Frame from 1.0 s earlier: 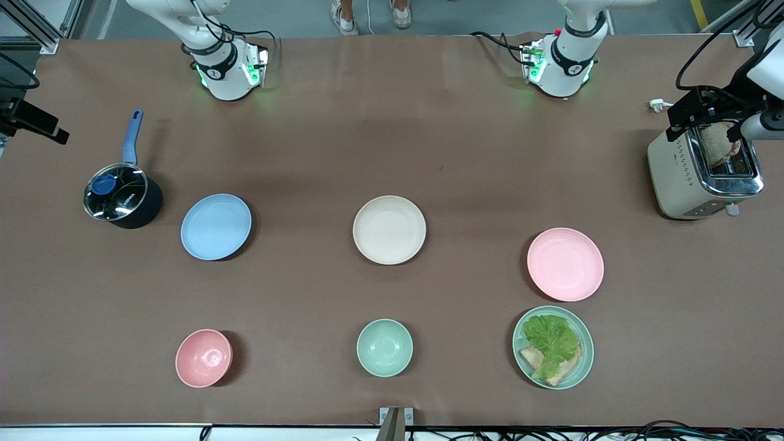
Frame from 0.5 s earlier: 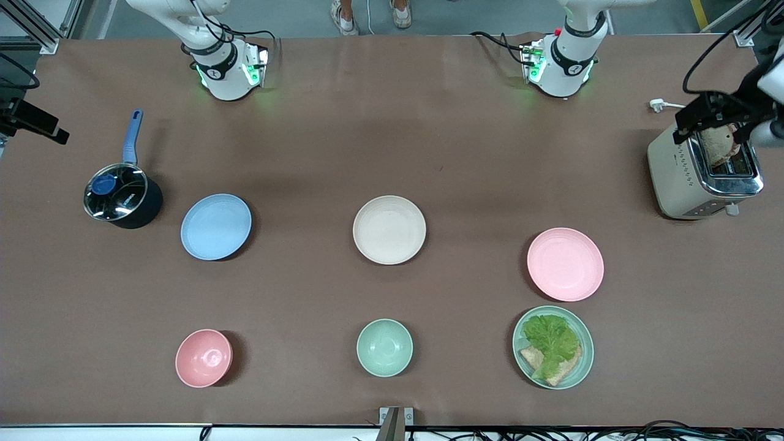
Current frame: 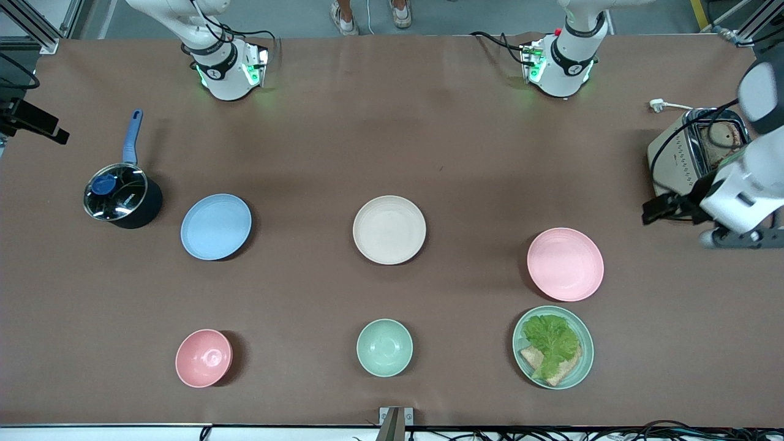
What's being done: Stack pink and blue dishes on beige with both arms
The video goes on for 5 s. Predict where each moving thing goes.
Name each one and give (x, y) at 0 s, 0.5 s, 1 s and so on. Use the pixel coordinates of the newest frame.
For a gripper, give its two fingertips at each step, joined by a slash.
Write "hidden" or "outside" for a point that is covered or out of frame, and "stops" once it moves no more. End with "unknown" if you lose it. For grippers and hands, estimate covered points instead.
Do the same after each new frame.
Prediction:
pink plate: (565, 263) (565, 263) (565, 263) (565, 264) (560, 264) (526, 259) (439, 229) (396, 219) (392, 221) stops
robot's left gripper: (645, 222)/(690, 222) (616, 247)/(653, 250) (601, 265)/(628, 267) (594, 268)/(610, 269) (594, 269)/(596, 270) (561, 264)/(563, 264) (473, 232)/(475, 233) (428, 223)/(430, 223) (421, 221)/(424, 221) (426, 242)/(451, 246) (548, 262)/(592, 262)
robot's right gripper: (18, 132)/(65, 139) (18, 132)/(65, 139) (18, 132)/(65, 139) (29, 147)/(75, 154) (87, 221)/(127, 225) (122, 240)/(156, 240) (147, 241)/(177, 237) (168, 241)/(194, 234) (183, 237)/(201, 231) (191, 233)/(193, 232) (180, 233)/(181, 232)

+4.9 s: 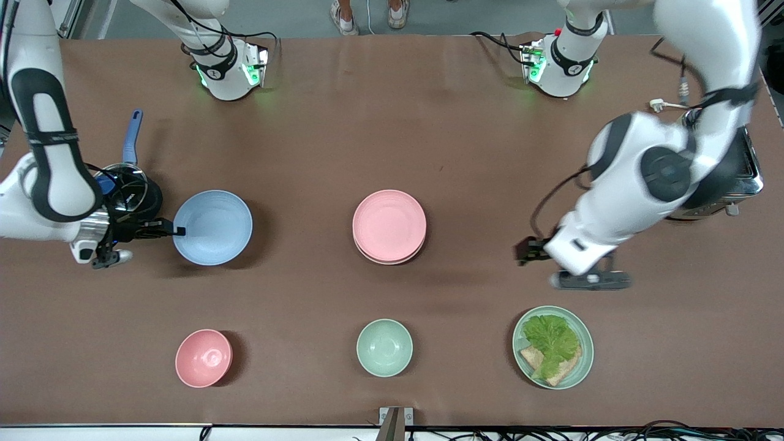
blue plate: (213, 228) (249, 240) (328, 233) (369, 223) (380, 221) (385, 222) (389, 226) stops
robot's left gripper: (522, 262)/(563, 263) (619, 228)/(672, 225) (647, 168)/(704, 167) (635, 138)/(689, 138) (645, 131)/(698, 130) (646, 125)/(699, 123) (652, 126)/(705, 123) (652, 126)/(705, 123) (655, 128)/(708, 125) stops
robot's right gripper: (183, 232)/(184, 231) (215, 239)/(217, 239) (299, 234)/(301, 234) (338, 218)/(340, 219) (345, 217)/(347, 218) (350, 216)/(355, 216) (328, 227)/(351, 229) (214, 229)/(249, 232) (85, 191)/(130, 200) outside/(45, 162) outside/(28, 143)

